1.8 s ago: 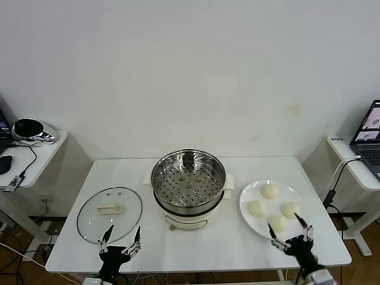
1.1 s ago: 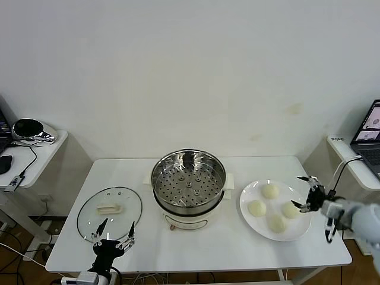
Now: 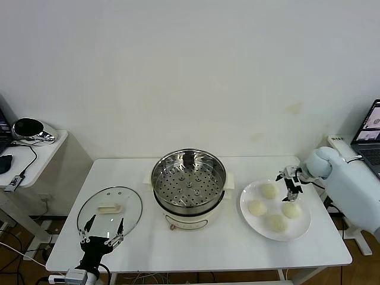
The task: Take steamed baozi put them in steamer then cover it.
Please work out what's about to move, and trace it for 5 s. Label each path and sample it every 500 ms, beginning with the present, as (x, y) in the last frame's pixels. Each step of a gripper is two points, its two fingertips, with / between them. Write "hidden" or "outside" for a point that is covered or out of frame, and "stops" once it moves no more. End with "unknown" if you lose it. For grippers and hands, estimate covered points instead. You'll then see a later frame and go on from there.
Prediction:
white steamed baozi: (270, 191) (270, 191) (267, 182) (262, 167) (258, 152) (212, 145) (191, 165) (186, 167) stops
robot's left gripper: (97, 214)/(124, 217) (96, 213)/(123, 217) (96, 213)/(123, 216) (95, 213)/(122, 216) (97, 213)/(123, 216) (92, 209)/(120, 212) (89, 207)/(116, 209) (90, 208)/(117, 210) (90, 207)/(118, 209) (90, 205)/(117, 208) (88, 206)/(115, 208)
robot's right gripper: (277, 180)/(282, 199) (271, 183)/(276, 200) (271, 185)/(274, 196) (271, 174)/(274, 185) (245, 135)/(249, 148) (199, 144)/(209, 155) (183, 163)/(195, 170) (181, 164)/(193, 168) (179, 156)/(198, 164) (214, 141)/(228, 159) (262, 164)/(271, 186)

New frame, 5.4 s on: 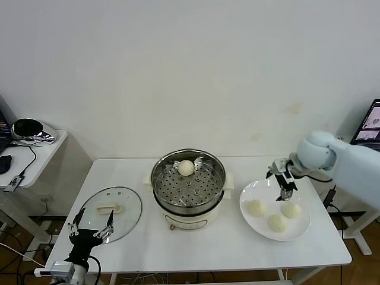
white steamed baozi: (257, 208) (257, 208) (257, 208) (257, 207) (261, 189) (233, 168) (204, 160) (187, 170) (170, 181) (167, 183) (167, 183)
robot's right gripper: (269, 183)/(277, 204) (261, 196)/(268, 216) (255, 198)/(261, 216) (257, 201)/(260, 213) (262, 177)/(266, 189) (232, 146)/(235, 160) (191, 160)/(194, 173) (174, 173)/(176, 186) (168, 171)/(170, 188) (192, 151)/(196, 171) (254, 163)/(262, 185)

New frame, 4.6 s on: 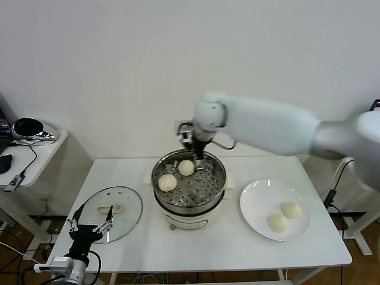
white steamed baozi: (277, 223) (277, 223) (277, 223) (277, 223) (278, 223) (279, 219) (271, 192) (238, 174) (193, 173) (187, 187) (189, 196)
robot's left gripper: (85, 203)/(112, 204) (85, 206)/(112, 207) (84, 208)/(112, 210) (83, 209)/(110, 210) (82, 209)/(110, 210) (82, 209)/(110, 210) (82, 206)/(110, 208) (80, 203)/(108, 205) (76, 202)/(105, 203) stops
robot's right gripper: (204, 150)/(209, 171) (263, 170)/(272, 192) (281, 197)/(291, 219) (284, 210)/(292, 232) (278, 213)/(284, 232) (278, 213)/(283, 227) (274, 180)/(278, 195) (227, 150)/(235, 164) (188, 169)/(201, 180) (182, 184)/(197, 191) (181, 192)/(200, 198)

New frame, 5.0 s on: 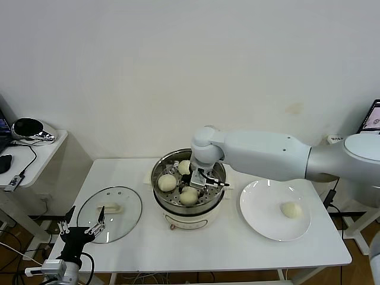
white steamed baozi: (291, 210) (291, 210) (291, 210) (291, 210) (291, 210) (292, 210) (293, 207) (282, 183) (247, 160) (210, 163) (204, 176)
robot's left gripper: (76, 204)/(104, 205) (77, 202)/(105, 202) (79, 202)/(107, 204) (80, 205)/(108, 206) (77, 205)/(105, 206) (76, 206)/(105, 207) (77, 206)/(105, 206) (79, 205)/(107, 206) (84, 204)/(112, 205) stops
robot's right gripper: (181, 192)/(200, 198) (194, 166)/(214, 179) (251, 157)/(264, 178) (284, 179)/(292, 200) (291, 192)/(298, 212) (292, 200)/(296, 218) (293, 203)/(296, 216) (287, 178)/(290, 190) (243, 147)/(246, 161) (211, 157)/(214, 171) (206, 170)/(208, 182)

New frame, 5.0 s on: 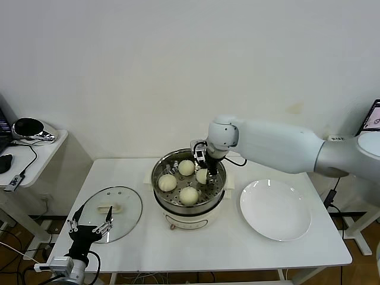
glass lid with cream handle: (110, 215) (110, 215) (110, 215) (110, 215) (110, 215) (110, 215) (110, 215) (110, 215) (110, 214) (109, 213) (99, 204)
robot's left gripper: (85, 204)/(112, 205) (84, 204)/(112, 205) (83, 203)/(111, 205) (88, 204)/(115, 205) (76, 210)/(104, 213) (83, 208)/(99, 222) (98, 199)/(105, 214) (106, 191)/(109, 205) (105, 186)/(108, 200) (106, 190)/(107, 196) (99, 190)/(100, 191)
robot's right gripper: (206, 170)/(208, 182) (206, 167)/(209, 184) (208, 154)/(209, 175) (216, 142)/(205, 163) (272, 159)/(249, 169) (336, 205)/(307, 203) (360, 227)/(328, 221) (374, 238)/(340, 230) (369, 241)/(336, 233) (362, 243)/(331, 236) (352, 239)/(322, 233)

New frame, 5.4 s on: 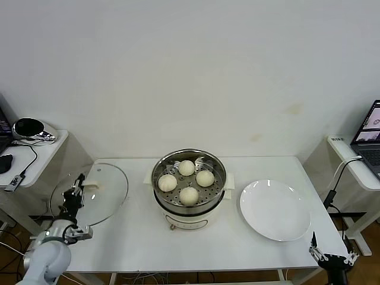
glass lid with cream handle: (89, 195) (122, 185) (155, 176) (179, 172) (186, 175) (188, 176) stops
robot's left gripper: (84, 175)/(85, 177) (100, 151)/(101, 153) (147, 145)/(148, 146) (176, 147)/(176, 148) (182, 149)/(183, 151) (186, 151)/(186, 153) (188, 152)/(188, 154) (187, 153)/(187, 155) (180, 151)/(183, 164) (138, 175)/(162, 188) (104, 223)/(132, 225)
robot's right gripper: (346, 235)/(316, 231) (340, 232)/(309, 229) (331, 228)/(302, 226) (326, 228)/(297, 226) (322, 228)/(294, 227) (322, 228)/(293, 227) (320, 228)/(292, 227) (319, 228)/(291, 227) (317, 228)/(290, 227) (304, 226)/(278, 228) (284, 230)/(259, 235)

